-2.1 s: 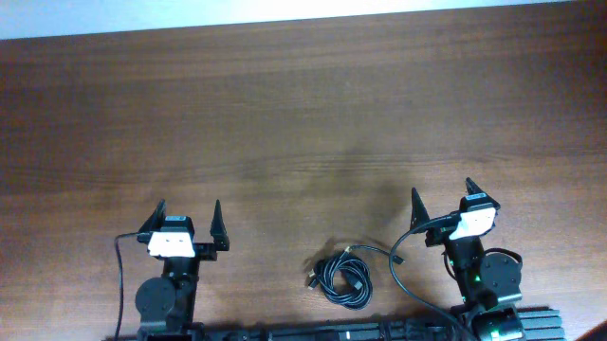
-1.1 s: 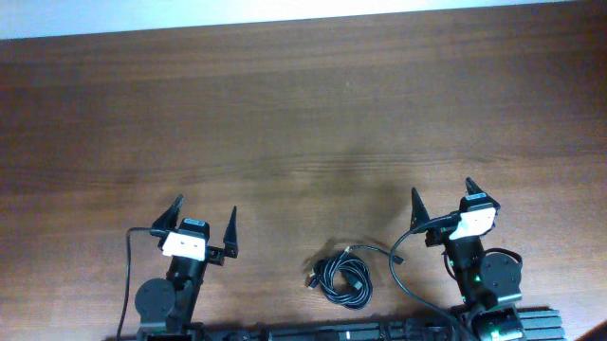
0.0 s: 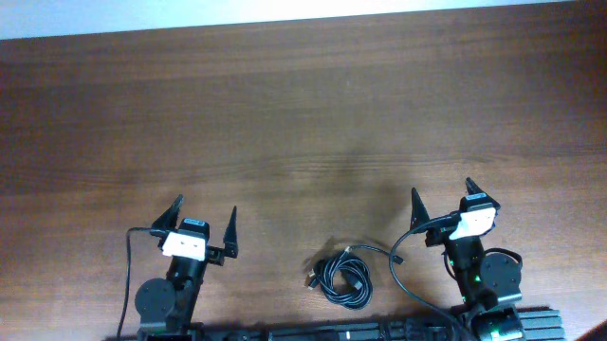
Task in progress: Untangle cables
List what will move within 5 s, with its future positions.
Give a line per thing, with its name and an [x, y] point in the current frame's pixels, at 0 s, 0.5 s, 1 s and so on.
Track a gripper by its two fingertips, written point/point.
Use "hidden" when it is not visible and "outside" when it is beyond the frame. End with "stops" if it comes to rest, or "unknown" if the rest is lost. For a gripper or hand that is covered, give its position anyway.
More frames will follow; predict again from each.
black cable bundle: [344, 278] [344, 278] [344, 278] [344, 278] [344, 278] [344, 278] [344, 278] [342, 263] [334, 169] [338, 82] [358, 90]
robot's left gripper: [184, 196]/[234, 207] [185, 195]/[235, 207] [181, 198]/[233, 211] [207, 159]/[251, 184] [294, 171]/[316, 208] [323, 213]/[336, 248] [327, 238]/[345, 278] [336, 261]/[336, 261] [315, 154]/[316, 154] [324, 70]/[325, 70] [354, 79]/[355, 79]
robot's right gripper: [414, 189]/[463, 179] [414, 189]/[463, 179] [414, 189]/[463, 179] [414, 189]/[463, 179] [414, 189]/[463, 179] [414, 189]/[463, 179] [414, 189]/[463, 179] [414, 189]/[463, 179] [414, 189]/[463, 179] [414, 189]/[463, 179] [401, 195]/[449, 176]

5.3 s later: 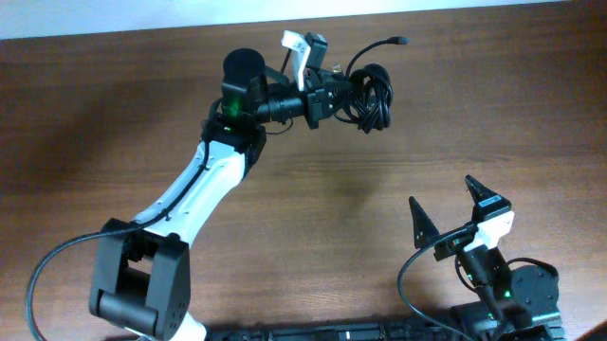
black cable bundle: [368, 94] [359, 106] [388, 134] [391, 137] [395, 140] [398, 145] [401, 153] [410, 143] [419, 127] [423, 121] [427, 116]
robot's left gripper: [364, 87]/[365, 87] [345, 98]/[346, 99] [371, 114]/[372, 115] [385, 122]/[386, 123] [379, 116]/[381, 118] [349, 96]/[351, 97] [399, 139]/[400, 140] [345, 95]/[390, 128] [304, 86]/[346, 92] [345, 93]/[372, 105] [391, 114]/[401, 123]
robot's right gripper: [412, 197]/[463, 177] [400, 170]/[448, 147] [387, 180]/[416, 152] [409, 161]/[412, 158] [414, 154]/[414, 154] [391, 173]/[428, 146] [400, 167]/[417, 154] [411, 148]/[413, 147] [425, 125]/[427, 125] [432, 116]/[433, 115] [425, 122]/[426, 121]

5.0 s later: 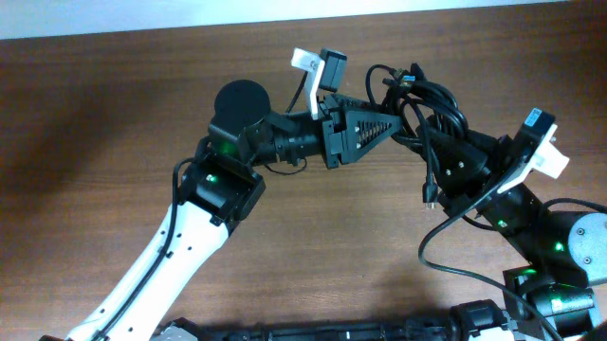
black cable bundle: [427, 116] [424, 112] [370, 81] [395, 90] [395, 97] [379, 91] [372, 90] [378, 95] [384, 100] [387, 101] [369, 88]
robot's left gripper: [391, 114]/[401, 123] [397, 117]/[398, 118] [345, 90]/[345, 90] [371, 105]/[371, 104] [374, 109]/[374, 109] [372, 115]/[372, 115] [349, 98]/[349, 98] [358, 110]/[358, 110] [362, 117]/[363, 117] [365, 118]/[365, 118] [341, 97]/[341, 97]
robot's right gripper: [425, 122]/[426, 121] [411, 139]/[432, 116] [391, 159]/[428, 128] [401, 133]/[446, 115] [431, 110]/[484, 105] [450, 95]/[507, 95] [404, 137]/[451, 124] [405, 123]/[454, 107] [418, 98]/[472, 86] [445, 100]/[501, 106] [457, 107]/[513, 118]

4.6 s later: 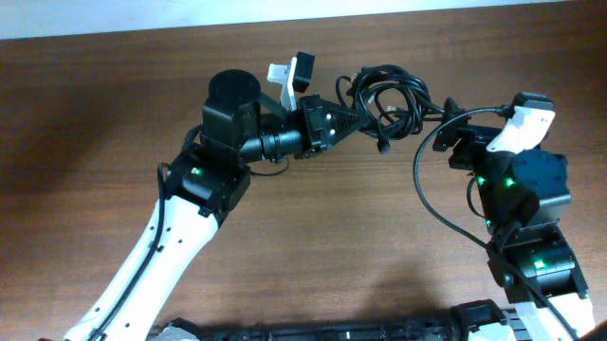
black cable bundle: [388, 100] [364, 84] [357, 99] [351, 106] [347, 104] [348, 104] [370, 108] [378, 111] [375, 115] [376, 119] [374, 110]
robot's left gripper: [365, 118]/[365, 118] [340, 95]/[341, 96] [335, 98]/[335, 98] [342, 116]/[342, 117] [341, 120]/[341, 121] [324, 100]/[325, 100] [357, 104]/[358, 105] [357, 90]/[358, 90] [372, 91]/[373, 91] [356, 99]/[365, 110] [361, 111]/[362, 112]
robot's right gripper: [450, 101]/[507, 109] [434, 120]/[488, 124] [373, 164]/[408, 133] [380, 155]/[395, 139] [367, 173]/[398, 134] [381, 143]/[409, 111] [399, 125]/[404, 119] [398, 131]/[398, 130] [389, 149]/[389, 149] [381, 148]/[381, 148] [381, 150]/[381, 149]

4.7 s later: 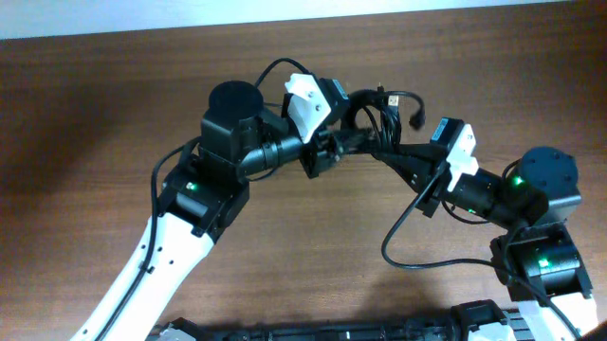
black cable bundle: [377, 119] [371, 104] [369, 92] [381, 97] [387, 101] [390, 104] [369, 81] [371, 78] [391, 96] [391, 98] [390, 101]
robot's left gripper: [358, 106]/[372, 130] [362, 106]/[362, 106] [341, 81]/[342, 82] [357, 89]/[358, 90] [367, 90]/[367, 91] [374, 79]/[375, 79] [317, 42]/[318, 42] [358, 72]/[358, 72] [347, 67]/[348, 67] [361, 75]/[362, 75] [372, 89]/[372, 89]
robot's right gripper: [381, 148]/[381, 147] [372, 166]/[388, 138] [391, 137]/[412, 117] [402, 119]/[404, 117] [399, 124]/[399, 124] [380, 152]/[380, 152] [373, 166]/[373, 166] [371, 169]/[388, 134] [378, 153]/[396, 127] [380, 151]/[396, 126] [389, 138]/[398, 126]

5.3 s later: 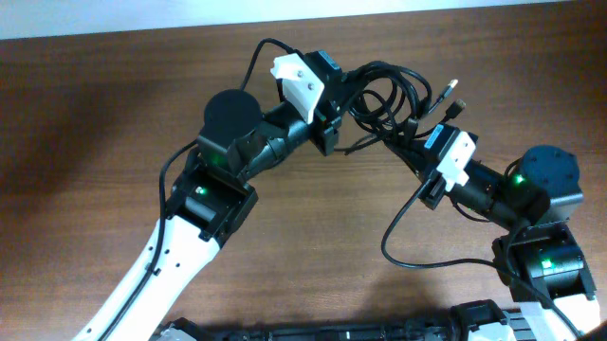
black cable bundle: [390, 102] [371, 87] [374, 105] [370, 110] [371, 100] [384, 120] [387, 149] [391, 177] [398, 180] [405, 183] [411, 185]
robot's left gripper: [363, 75]/[363, 76] [343, 60]/[343, 60] [362, 96]/[362, 96] [331, 78]/[331, 78] [331, 72]/[331, 72] [367, 102]/[367, 103] [369, 128]/[369, 128] [388, 172]/[388, 172] [370, 99]/[389, 170] [311, 63]/[356, 111] [361, 126]/[368, 193]
robot's right gripper: [388, 140]/[388, 140] [379, 150]/[422, 106] [410, 113]/[465, 94] [382, 159]/[424, 126] [388, 189]/[431, 141] [389, 185]/[433, 137] [390, 179]/[437, 130] [398, 174]/[407, 161] [415, 151]/[415, 151] [411, 154]/[412, 153] [398, 167]/[402, 161]

